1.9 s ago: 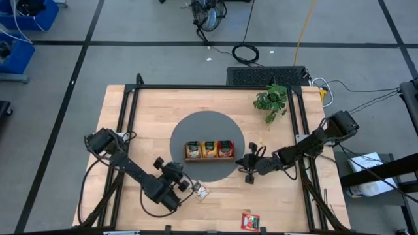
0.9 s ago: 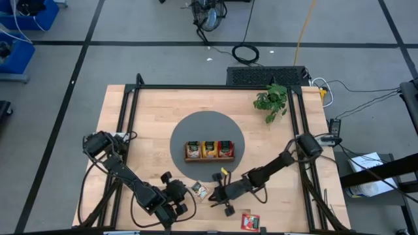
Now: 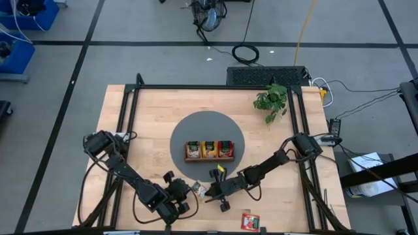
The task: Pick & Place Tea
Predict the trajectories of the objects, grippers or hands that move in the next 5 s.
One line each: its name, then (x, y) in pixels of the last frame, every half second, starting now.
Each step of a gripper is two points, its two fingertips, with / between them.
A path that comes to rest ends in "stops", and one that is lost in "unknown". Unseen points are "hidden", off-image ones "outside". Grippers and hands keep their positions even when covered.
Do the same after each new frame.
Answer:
robot's left gripper: (189, 185)/(191, 189) (189, 183)/(192, 188) (180, 180)/(188, 192) (187, 187)/(195, 199) (190, 187)/(194, 194) (192, 196)/(192, 197) (198, 197)/(198, 198) (203, 198)/(203, 198) (204, 194)/(204, 194) stops
robot's right gripper: (203, 193)/(203, 193) (206, 190)/(206, 190) (210, 188)/(210, 188) (212, 187)/(212, 187) (211, 187)/(211, 187) (212, 192)/(212, 192) (223, 203)/(222, 200) (216, 194)/(212, 185) (207, 190)/(204, 183) (204, 194)/(201, 188) (203, 193)/(202, 193)

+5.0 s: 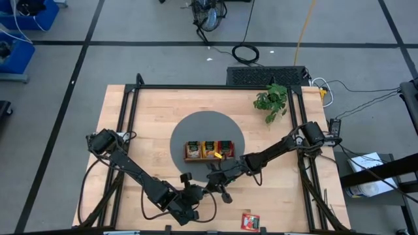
white tea packet: (204, 192) (203, 194) (197, 183) (195, 163) (193, 151) stops
robot's left gripper: (205, 193)/(205, 193) (199, 192)/(200, 197) (184, 198)/(185, 202) (182, 201)/(183, 201) (184, 198)/(184, 199) (185, 200)/(185, 200) (185, 199)/(185, 200) stops
robot's right gripper: (203, 193)/(202, 193) (204, 193)/(204, 193) (198, 183)/(198, 183) (194, 146)/(194, 146) (193, 147)/(193, 147) (192, 150)/(192, 150) (191, 152)/(192, 148) (191, 152)/(191, 145) (191, 149)/(191, 148) stops

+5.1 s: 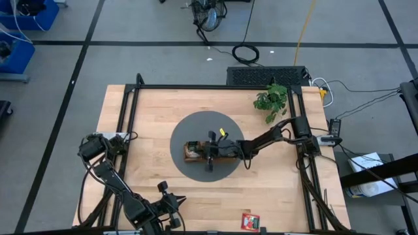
robot's left gripper: (187, 197)/(187, 198) (187, 197)/(187, 198) (187, 199)/(188, 201) (187, 199)/(188, 201) (188, 199)/(188, 201) (188, 199)/(188, 201) (188, 200)/(188, 201) (188, 200)/(188, 201) (188, 200)/(188, 201) (189, 199)/(189, 200) (202, 189)/(203, 190)
robot's right gripper: (193, 150)/(193, 150) (194, 153)/(194, 153) (195, 149)/(195, 147) (196, 150)/(195, 147) (196, 145)/(196, 141) (195, 149)/(195, 144) (195, 149)/(195, 149) (197, 149)/(197, 149) (197, 154)/(197, 151) (200, 154)/(199, 147) (233, 172)/(232, 171)

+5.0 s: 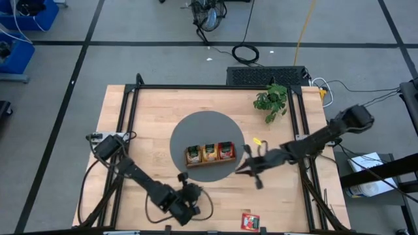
red tea packet: (250, 222) (250, 222) (250, 222) (250, 222) (250, 222) (250, 222) (249, 221) (245, 213) (239, 201) stops
robot's left gripper: (202, 189)/(203, 190) (201, 171)/(201, 172) (202, 165)/(202, 166) (205, 177)/(205, 178) (212, 192)/(212, 194) (219, 199)/(219, 200) (220, 199)/(220, 201) (221, 198)/(221, 199) (222, 198)/(221, 200) (226, 201)/(226, 202) (226, 198)/(226, 200)
robot's right gripper: (233, 172)/(232, 171) (252, 186)/(252, 185) (256, 190)/(256, 190) (261, 200)/(261, 200) (259, 215)/(259, 215) (257, 228)/(257, 228) (254, 220)/(254, 220) (247, 205)/(247, 205) (236, 195)/(236, 195) (249, 211)/(249, 211) (245, 198)/(245, 198)

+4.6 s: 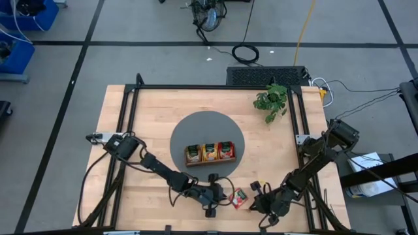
robot's left gripper: (227, 199)/(227, 200) (226, 199)/(226, 200) (226, 200)/(226, 202) (229, 203)/(229, 205) (234, 208)/(234, 210) (235, 204)/(235, 205) (234, 203)/(234, 204) (237, 198)/(237, 199) stops
robot's right gripper: (249, 210)/(249, 210) (244, 196)/(244, 196) (240, 188)/(240, 188) (235, 190)/(235, 190) (242, 189)/(242, 189) (247, 189)/(247, 187) (252, 193)/(251, 187) (253, 196)/(252, 190) (250, 198)/(250, 192) (252, 191)/(252, 187) (249, 193)/(250, 189)

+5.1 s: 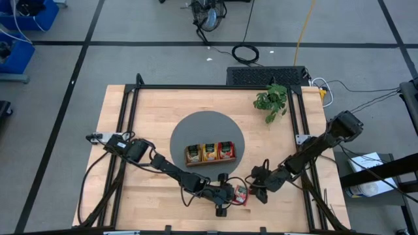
red tea packet: (240, 196) (243, 197) (244, 198) (239, 192) (231, 172) (224, 152) stops
robot's left gripper: (236, 197)/(236, 198) (236, 196)/(236, 198) (234, 199)/(233, 201) (214, 201)/(214, 202) (209, 201)/(209, 203) (208, 200)/(209, 201) (208, 199)/(208, 201) (208, 199)/(208, 201) (208, 198)/(208, 199) (206, 193)/(206, 195) (203, 190)/(204, 192)
robot's right gripper: (249, 193)/(250, 188) (247, 196)/(247, 193) (247, 194)/(247, 194) (245, 191)/(245, 191) (234, 157)/(234, 157) (228, 148)/(228, 148) (226, 151)/(226, 151) (228, 157)/(227, 154) (228, 155)/(227, 148) (235, 158)/(234, 152) (232, 169)/(232, 169)

